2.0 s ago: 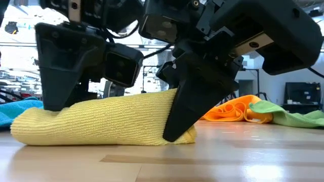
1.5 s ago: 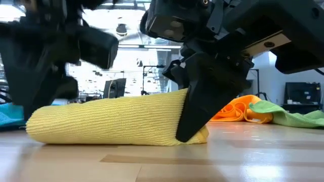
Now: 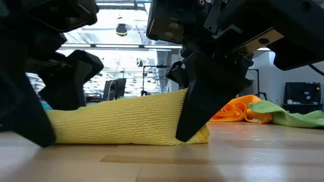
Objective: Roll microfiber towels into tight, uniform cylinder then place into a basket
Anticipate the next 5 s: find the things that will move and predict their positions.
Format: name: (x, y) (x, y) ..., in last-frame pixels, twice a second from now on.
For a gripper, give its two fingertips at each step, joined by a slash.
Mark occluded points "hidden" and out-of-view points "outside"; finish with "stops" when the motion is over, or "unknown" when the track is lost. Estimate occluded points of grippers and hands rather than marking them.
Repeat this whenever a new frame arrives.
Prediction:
yellow rolled towel: (123, 120) (135, 119) (136, 93) (147, 71) (150, 75) (152, 83) (153, 90) (153, 97) (154, 104) (154, 106) (154, 107)
robot's left gripper: (84, 134)/(49, 147) (93, 138)/(91, 140) (109, 96)/(108, 96) (135, 70)/(135, 71) (141, 77)/(141, 78) (142, 86)/(142, 86) (143, 95)/(143, 95) (143, 107)/(144, 107) stops
robot's right gripper: (183, 142)/(180, 141) (182, 142)/(180, 141) (170, 103)/(169, 102) (163, 71)/(163, 71) (162, 77)/(162, 76) (162, 83)/(162, 83) (165, 97)/(165, 97) (168, 104)/(168, 104) (168, 106)/(168, 105) (168, 109)/(168, 109) (167, 109)/(167, 108)

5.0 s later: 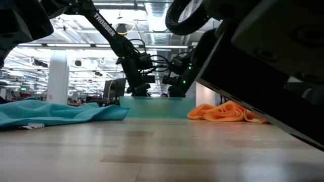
robot's left gripper: (142, 107)/(143, 108) (140, 107)/(142, 109) (139, 107)/(142, 109) (139, 103)/(142, 104) (139, 103)/(143, 104) (142, 103)/(145, 104) (140, 94)/(143, 96) (140, 93)/(142, 93) (146, 98)/(147, 98) (147, 107)/(148, 107) (144, 109)/(147, 110)
robot's right gripper: (167, 109)/(167, 108) (166, 109)/(168, 108) (167, 102)/(168, 101) (169, 102)/(170, 102) (166, 91)/(167, 92) (162, 96)/(162, 97) (166, 97)/(166, 98) (172, 88)/(172, 88) (175, 88)/(175, 89) stops

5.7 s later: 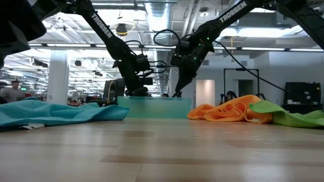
robot's left gripper: (142, 109)/(145, 110) (142, 102)/(145, 104) (138, 82)/(140, 81) (125, 75)/(127, 72) (100, 80)/(100, 76) (69, 77)/(65, 70) (19, 109)/(10, 103) (15, 101)/(5, 106) (10, 121)/(2, 133) (7, 128)/(1, 134) outside
robot's right gripper: (176, 89)/(175, 89) (179, 90)/(178, 91) (191, 83)/(190, 84) (203, 69)/(203, 70) (193, 56)/(192, 56) (169, 61)/(168, 62) (135, 73)/(135, 74) (125, 65)/(125, 64) (127, 67)/(127, 67) (127, 68)/(127, 67) (129, 70)/(128, 70)

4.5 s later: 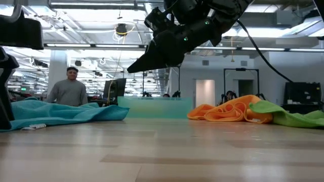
blue microfiber towel: (53, 114) (55, 115) (54, 116) (50, 119) (48, 120) (48, 121) (55, 110) (79, 83) (113, 63) (146, 48) (157, 39)
robot's left gripper: (7, 128)/(1, 134) outside outside outside outside outside outside outside outside outside outside
robot's right gripper: (127, 68)/(127, 67) (129, 70)/(128, 70) (136, 78)/(132, 77) (141, 83)/(132, 79) (142, 121)/(133, 112) (142, 127)/(138, 122) (149, 119)/(149, 118) (176, 61)/(176, 61) (189, 8)/(189, 8) outside outside

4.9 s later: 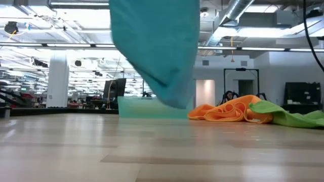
blue microfiber towel: (157, 36) (159, 48) (159, 47) (154, 49) (148, 52) (155, 49) (161, 45) (160, 43) (160, 48) (155, 44) (158, 50)

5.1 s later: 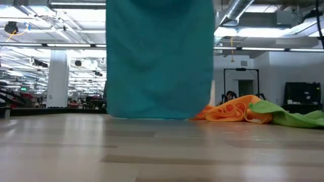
blue microfiber towel: (159, 52) (142, 63) (157, 86) (144, 106) (129, 112) (132, 112) (132, 114) (132, 118) (132, 121) (133, 124) (133, 124)
robot's left gripper: outside outside outside (29, 72)/(29, 72) (63, 84)/(63, 84) (74, 85)/(74, 85) (79, 83)/(80, 83) (86, 81)/(87, 82) (96, 75)/(97, 75) (100, 89)/(100, 90) (104, 105)/(105, 106)
robot's right gripper: outside outside (305, 34)/(304, 35) (237, 79)/(237, 80) (206, 92)/(206, 92) (202, 97)/(202, 97) (200, 97)/(200, 97) (196, 96)/(197, 96) (194, 96)/(199, 94) (217, 88)/(217, 85) (212, 97)/(211, 96)

